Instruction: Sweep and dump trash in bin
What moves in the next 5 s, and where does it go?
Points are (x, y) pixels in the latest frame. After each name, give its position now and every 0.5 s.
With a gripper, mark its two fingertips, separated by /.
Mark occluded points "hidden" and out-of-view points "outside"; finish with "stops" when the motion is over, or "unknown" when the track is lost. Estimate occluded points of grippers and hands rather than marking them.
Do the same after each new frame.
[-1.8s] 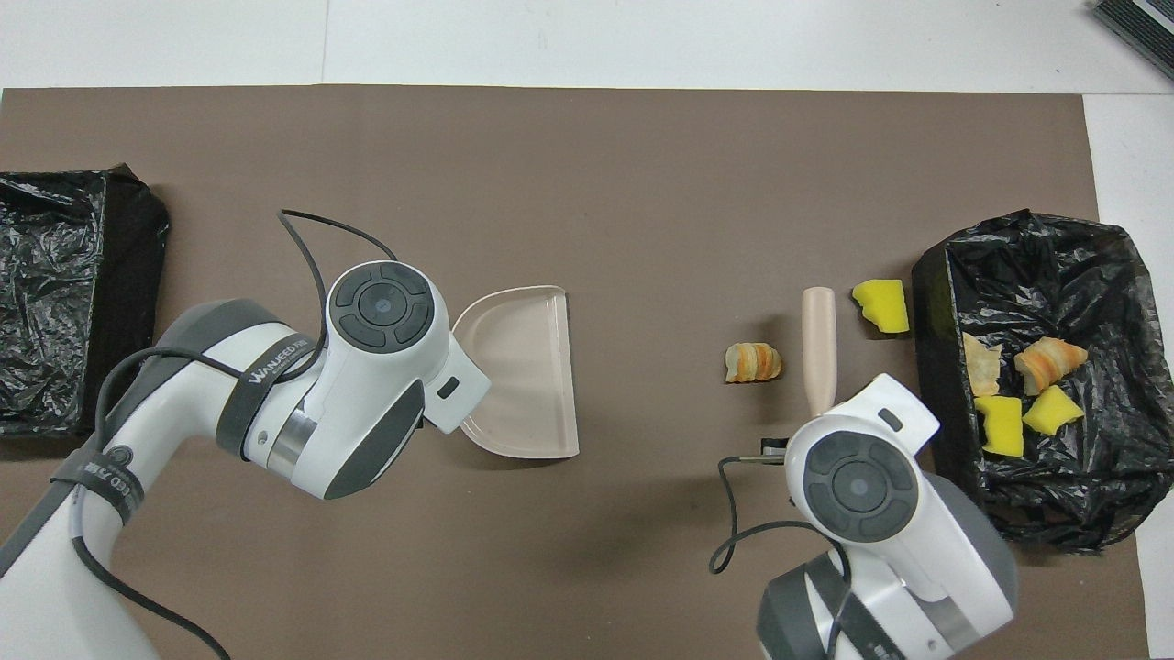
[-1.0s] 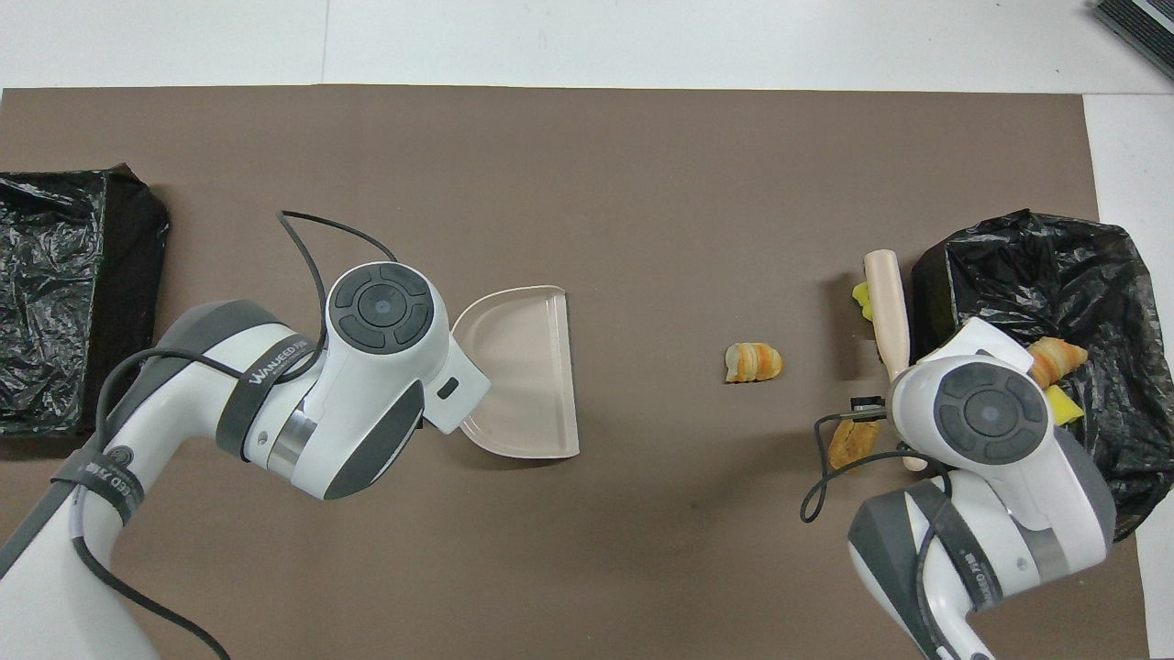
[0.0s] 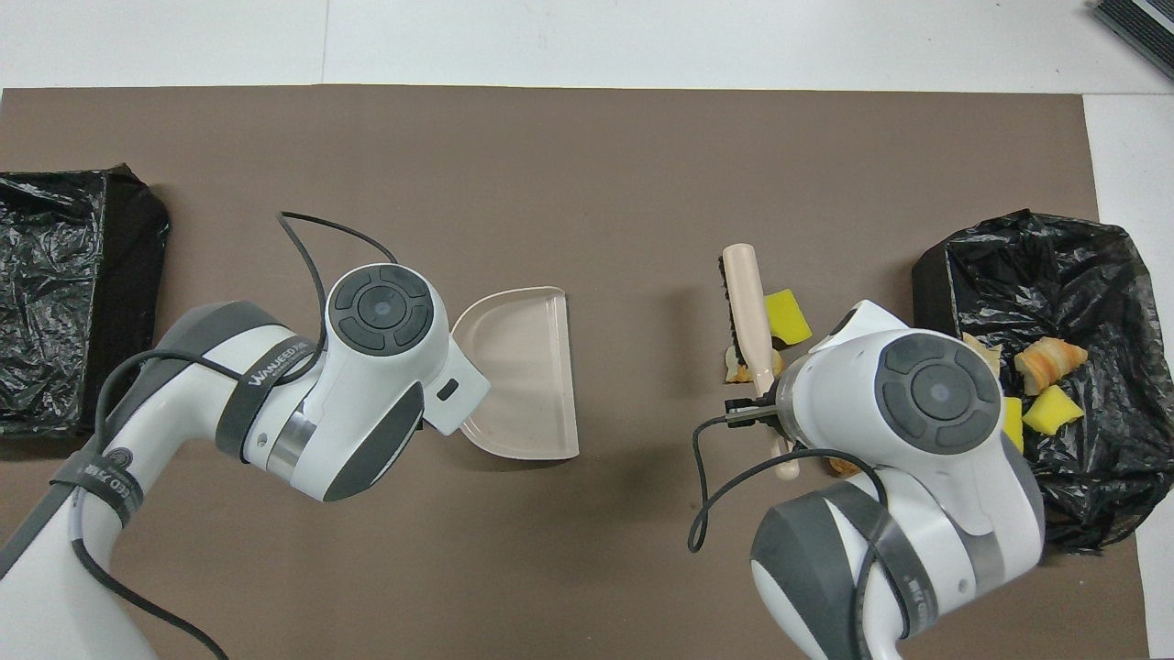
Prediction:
beige hand brush: (758, 352) (823, 365) (865, 389) (910, 464) (887, 482) (830, 450) (731, 424) (644, 414) (550, 414) (582, 397) (671, 370)
striped croissant piece: (752, 361) (752, 361) (752, 361) (752, 361) (752, 361) (751, 361) (697, 352) (613, 346) (506, 340) (492, 341) (488, 333)
yellow sponge piece: (781, 317) (780, 317) (780, 317) (780, 317) (780, 317) (779, 316) (753, 294) stops
brown nugget: (851, 442) (851, 442) (851, 442) (851, 442) (843, 441) (797, 428) (696, 403) (608, 405) (494, 419) (495, 410) (499, 397)
robot's right gripper: (776, 407)/(756, 409) (861, 423)/(840, 425) (913, 496)/(892, 495) (924, 540)/(903, 539) (868, 530)/(848, 527) (802, 488)/(783, 484) (730, 478)/(712, 475) (642, 461)/(624, 458) (550, 469)/(532, 467) (598, 453)/(580, 452) (778, 392)/(758, 394)

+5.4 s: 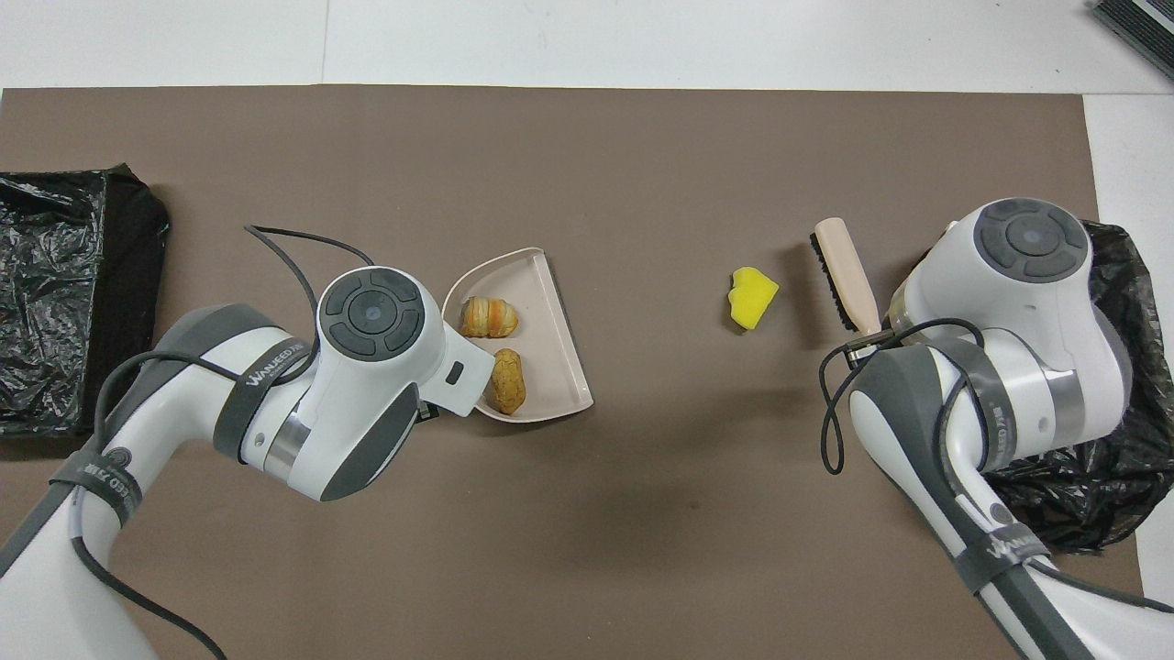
beige dustpan: (493, 348) (493, 350) (493, 350) (493, 353) (469, 354) (402, 342) (250, 335) (71, 343) (0, 340) hidden hidden
beige hand brush: (860, 315) (794, 337) (724, 360) (659, 372) (588, 386) (665, 379) (660, 417) (579, 502) (527, 552) (535, 556) (541, 556)
striped croissant piece: (486, 317) (484, 323) (484, 323) (486, 325) (468, 325) (408, 309) (264, 300) (79, 306) hidden (26, 260) (51, 246)
yellow sponge piece: (752, 297) (732, 302) (674, 336) (609, 352) (486, 366) (428, 359) (286, 357) (90, 371) hidden (59, 321) (62, 319)
brown nugget: (506, 379) (506, 383) (506, 383) (500, 386) (462, 388) (387, 374) (236, 371) hidden hidden (20, 359) (24, 357)
robot's left gripper: (419, 379)/(412, 357) (419, 385)/(411, 363) (419, 386)/(411, 364) (419, 388)/(411, 366) (403, 384)/(400, 361) (344, 361)/(344, 337) (145, 350)/(147, 323) outside outside outside outside
robot's right gripper: (890, 359)/(871, 364) (819, 377)/(801, 383) (733, 407)/(715, 414) (610, 444)/(593, 448) (595, 440)/(578, 444) (688, 427)/(670, 431) (702, 452)/(682, 455) (586, 570)/(564, 572) (529, 622)/(509, 624) (543, 606)/(487, 609) (598, 521)/(519, 521)

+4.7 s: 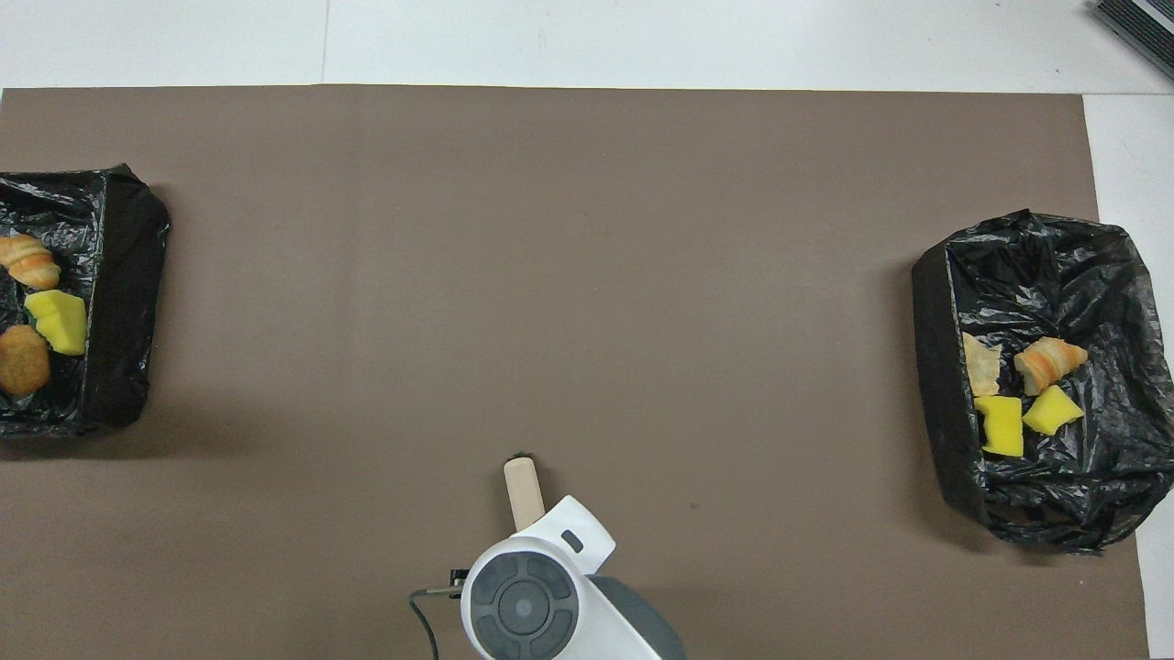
beige dustpan: hidden hidden (40, 302) (242, 289) (393, 286) (481, 294) (496, 300) (506, 310) stops
striped croissant piece: (26, 260) (65, 237) hidden hidden (66, 236) (66, 236) (66, 236) (66, 236) (66, 236) hidden hidden
robot's left gripper: outside outside outside (123, 339)/(112, 315) (358, 348)/(337, 336) (469, 360)/(446, 356) (518, 370)/(494, 370) (522, 373)/(495, 374) (512, 343)/(440, 346) (326, 310)/(244, 300) (198, 331)/(99, 310)
robot's right gripper: (556, 580)/(483, 581) (636, 481)/(557, 484) (771, 376)/(696, 389) (933, 303)/(855, 314) (1050, 297)/(963, 302) outside/(1075, 299) (1166, 309)/(1066, 299) (1164, 314)/(1064, 304) stops

